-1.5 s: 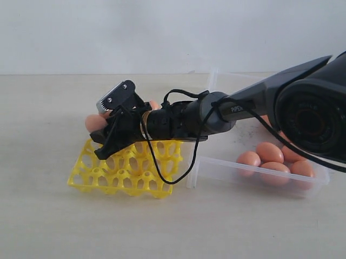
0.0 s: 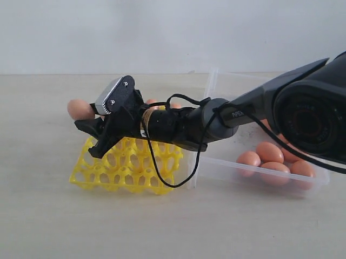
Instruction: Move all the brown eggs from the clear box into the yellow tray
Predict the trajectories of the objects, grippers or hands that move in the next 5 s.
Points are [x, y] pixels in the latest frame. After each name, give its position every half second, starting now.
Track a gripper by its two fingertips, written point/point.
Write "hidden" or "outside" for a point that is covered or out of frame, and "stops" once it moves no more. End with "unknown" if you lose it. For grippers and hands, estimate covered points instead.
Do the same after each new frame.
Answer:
brown egg: [81, 110] [93, 110] [106, 111] [115, 111] [109, 110] hidden hidden hidden [110, 124] [107, 120] [109, 117]
robot's right gripper: [79, 125]/[91, 110] [83, 105]/[97, 92] [90, 130]/[103, 117] [125, 117]/[138, 105] [113, 122]/[125, 105] [86, 129]/[89, 106] [121, 146]/[127, 126] [106, 125]/[121, 111] [100, 130]/[115, 117] [103, 130]/[118, 120] [93, 124]/[109, 115]

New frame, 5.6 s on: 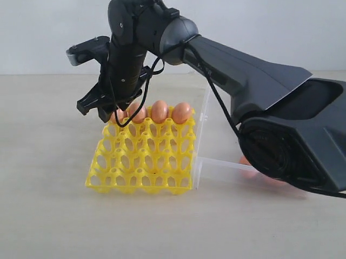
brown egg: [117, 114] [118, 120] [120, 127] [121, 127] [116, 123] [112, 122] hidden hidden [107, 126] [112, 127] [112, 127]
robot's right gripper: [104, 120]/[120, 110] [108, 128]/[124, 119] [111, 136]/[127, 127] [113, 131]/[128, 122] [104, 130]/[120, 121] [96, 131]/[112, 122] [106, 138]/[119, 127] [117, 136]/[129, 124] [116, 157]/[135, 139] [115, 129]/[136, 110] [93, 44]/[99, 40]

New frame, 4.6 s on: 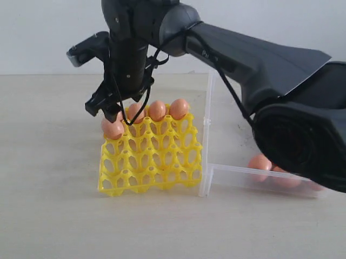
robot's right gripper: [112, 119]/[134, 100] [91, 35]/[92, 34] outside [83, 70]/[83, 70] outside outside [330, 71]/[330, 71] [264, 85]/[274, 85] [239, 88]/[239, 88] [280, 34]/[280, 34] [250, 103]/[269, 97]

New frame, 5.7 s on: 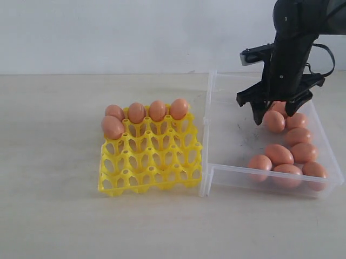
brown egg: [274, 121] [275, 122] [274, 123] [256, 95] [226, 78] [167, 85] [138, 109] [136, 114] [133, 120] stops
robot's right gripper: [255, 123]/[282, 116] [262, 118]/[288, 112] [262, 125]/[280, 122] [244, 92]/[261, 89] [215, 78]/[230, 71] [148, 97]/[160, 85] [131, 119]/[142, 109] [128, 125]/[139, 114] [126, 129]/[137, 119] stops

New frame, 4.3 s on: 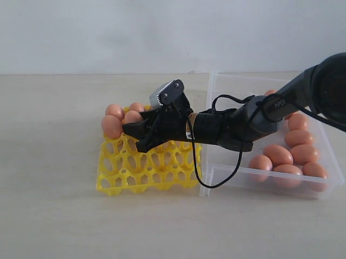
yellow egg tray: [148, 151] [149, 150] [151, 146] [155, 140] [155, 140] stops
brown egg: [112, 127] [113, 126] [116, 123] [121, 118] [122, 116] [124, 114] stops
brown egg: [133, 121] [133, 121] [136, 118] [141, 114] [142, 113] stops
robot's right gripper: [127, 129]/[138, 119] [127, 129]/[138, 119] [126, 131]/[143, 116] [130, 126]/[147, 112] [131, 127]/[149, 112] [135, 124]/[152, 107] [134, 123]/[151, 105] [130, 115]/[148, 97] [126, 77]/[146, 56] [263, 91]/[268, 87] [285, 93]/[288, 68]

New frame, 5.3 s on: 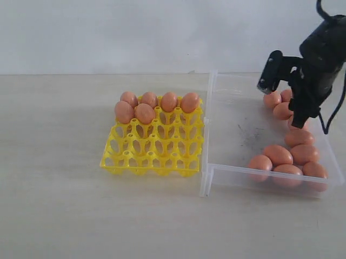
brown egg: [278, 155] [278, 155] [278, 155] [279, 156] [282, 156] [269, 137] [242, 101] [189, 95] [164, 101] [160, 106] [161, 108]
robot's right gripper: [298, 113]/[306, 91] [279, 99]/[285, 87] [266, 141]/[291, 140] [264, 146]/[289, 132] [266, 164]/[289, 149] [260, 154]/[276, 144] [230, 104]/[247, 98] [176, 85]/[190, 80] [155, 103]/[167, 97] [153, 110]/[165, 101] [154, 111]/[167, 102]

